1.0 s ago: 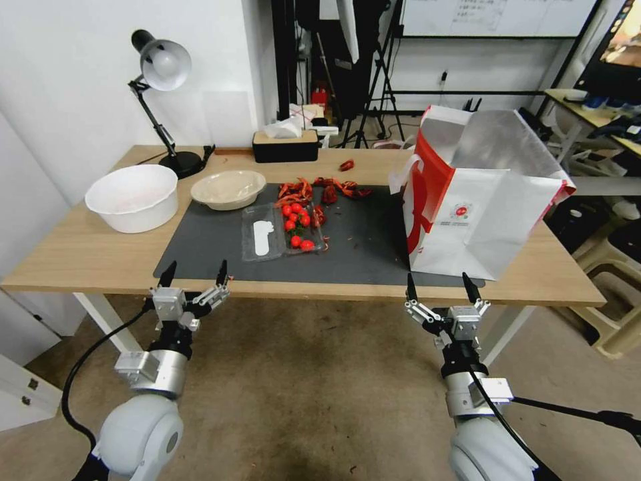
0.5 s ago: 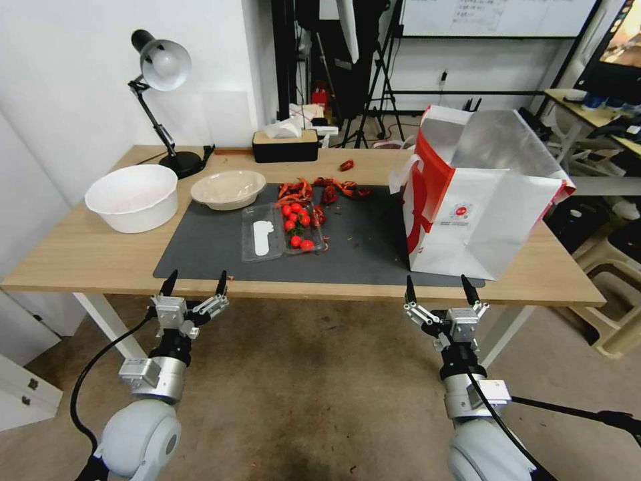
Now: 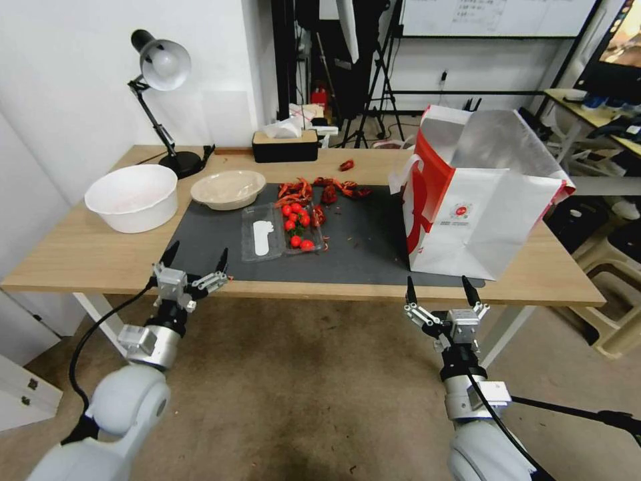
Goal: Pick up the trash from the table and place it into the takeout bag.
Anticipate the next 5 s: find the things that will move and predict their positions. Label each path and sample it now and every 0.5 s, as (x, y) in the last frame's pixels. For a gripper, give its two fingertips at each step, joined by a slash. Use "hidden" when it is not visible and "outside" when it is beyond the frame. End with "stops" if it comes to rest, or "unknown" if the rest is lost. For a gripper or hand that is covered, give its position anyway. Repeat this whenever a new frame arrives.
beige paper plate: (228, 189) (228, 189) (228, 189) (228, 189) (228, 189) (226, 184) (256, 157) (340, 112) (435, 88) (495, 97) hidden
robot's left gripper: (181, 242)/(227, 250) (187, 231)/(231, 246) (189, 211)/(227, 235) (206, 193)/(231, 223) (213, 187)/(223, 205) (216, 199)/(216, 200) (222, 192)/(223, 193) (284, 155)/(284, 155) (409, 107)/(409, 108) (471, 129)/(471, 129) (468, 113)/(469, 140)

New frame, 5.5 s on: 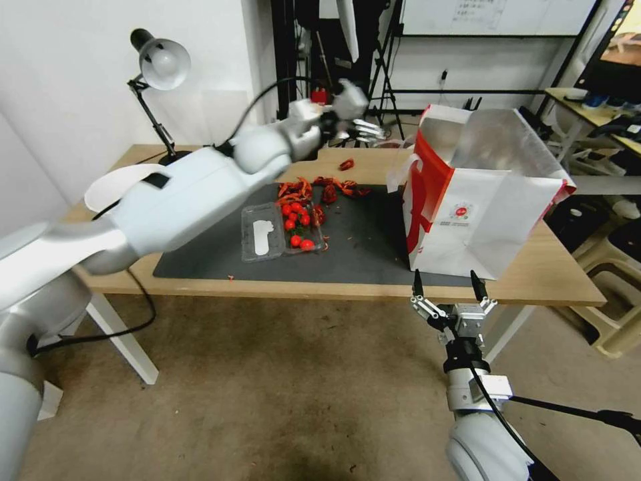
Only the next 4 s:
robot's left gripper: (371, 82)/(398, 120) (305, 102)/(341, 126) (244, 136)/(282, 148) (208, 177)/(249, 185) (198, 217)/(240, 225) (186, 247)/(230, 252) (179, 268)/(223, 271) (178, 279)/(222, 282) (177, 281)/(221, 283)
robot's right gripper: (469, 272)/(417, 271) (468, 272)/(415, 272) (465, 273)/(413, 273) (463, 277)/(411, 278) (462, 278)/(409, 279) (459, 279)/(407, 280) (458, 279)/(406, 280) (456, 280)/(405, 281) (454, 283)/(403, 284)

